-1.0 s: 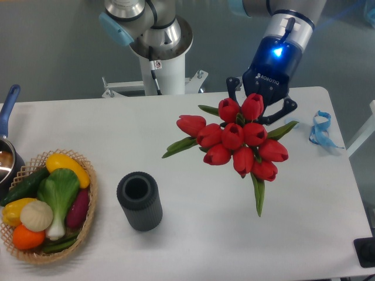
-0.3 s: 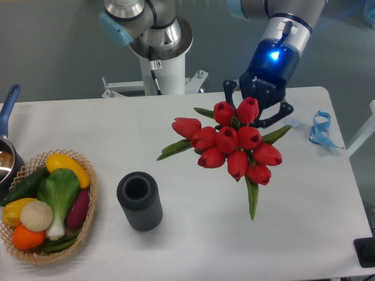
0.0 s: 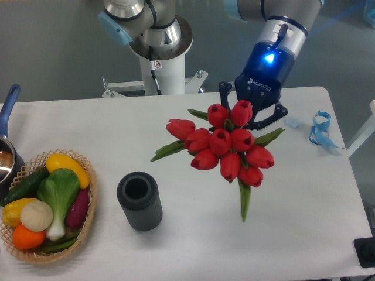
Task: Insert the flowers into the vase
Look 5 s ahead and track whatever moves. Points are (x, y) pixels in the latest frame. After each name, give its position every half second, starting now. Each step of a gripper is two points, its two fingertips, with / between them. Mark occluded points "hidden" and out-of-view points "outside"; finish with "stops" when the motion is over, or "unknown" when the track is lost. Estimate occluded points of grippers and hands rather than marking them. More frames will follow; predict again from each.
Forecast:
red tulip bouquet: (223, 145) (173, 148) (135, 130) (122, 133) (109, 135) (107, 148) (115, 170) (118, 176) (122, 186) (121, 193) (121, 193)
gripper: (234, 146)/(226, 142) (194, 158)/(186, 153) (151, 154)/(145, 148) (129, 153)/(125, 147) (117, 159)/(113, 152) (118, 168)/(114, 162) (126, 185)/(122, 179) (128, 189)/(124, 182) (141, 199)/(125, 172) (153, 195)/(132, 165) (210, 169)/(181, 148)

